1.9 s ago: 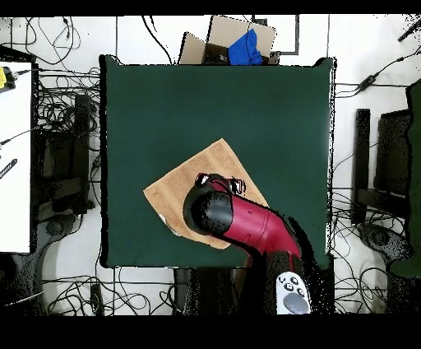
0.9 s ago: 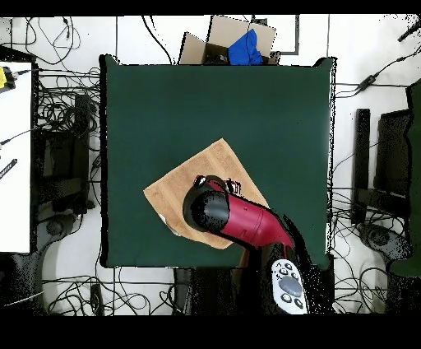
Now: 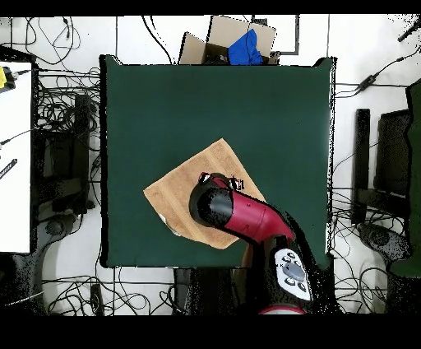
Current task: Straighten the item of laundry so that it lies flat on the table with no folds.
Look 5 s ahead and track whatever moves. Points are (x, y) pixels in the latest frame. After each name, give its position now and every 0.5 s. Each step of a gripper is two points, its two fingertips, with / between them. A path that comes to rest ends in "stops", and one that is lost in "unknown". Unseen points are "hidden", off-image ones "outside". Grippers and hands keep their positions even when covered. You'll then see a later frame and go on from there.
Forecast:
gripper: (223, 177)/(223, 177) (222, 179)/(222, 179) (221, 181)/(221, 181) (215, 176)/(215, 176) (214, 174)/(214, 174) stops

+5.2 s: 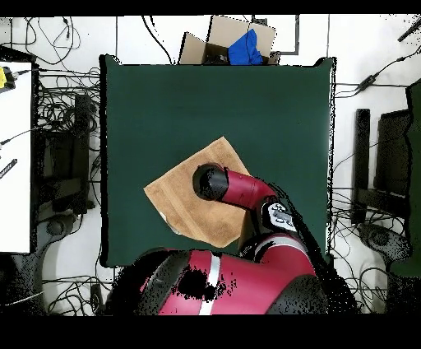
tan towel: (207, 194) (207, 194) (207, 194) (207, 194) (207, 194) (207, 194) (207, 194) (207, 194) (207, 193) (211, 188) (219, 177)
gripper: (215, 171)/(215, 171) (215, 171)/(215, 171) (215, 170)/(215, 170) (215, 170)/(215, 170) (215, 170)/(215, 170) (215, 170)/(215, 170) (215, 170)/(215, 170) (215, 170)/(215, 170) (216, 170)/(216, 170) (217, 169)/(217, 169) (223, 160)/(223, 160)

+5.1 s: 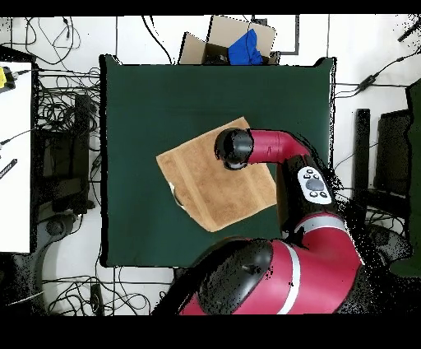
gripper: (230, 150)/(230, 150) (252, 117)/(252, 117) (266, 108)/(266, 108) (260, 114)/(260, 114) (252, 126)/(252, 126) (252, 135)/(252, 135) stops

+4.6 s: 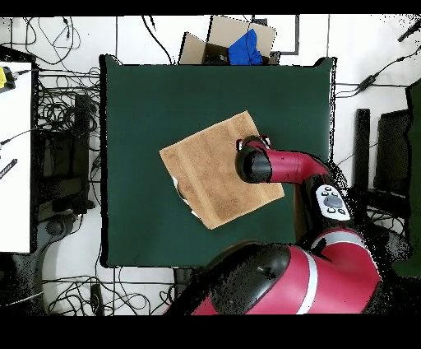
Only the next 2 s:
tan towel: (223, 171) (224, 170) (226, 169) (229, 165) (232, 161)
gripper: (253, 137)/(253, 137) (254, 136)/(254, 136) (256, 135)/(256, 135) (262, 129)/(262, 129) (266, 122)/(266, 122)

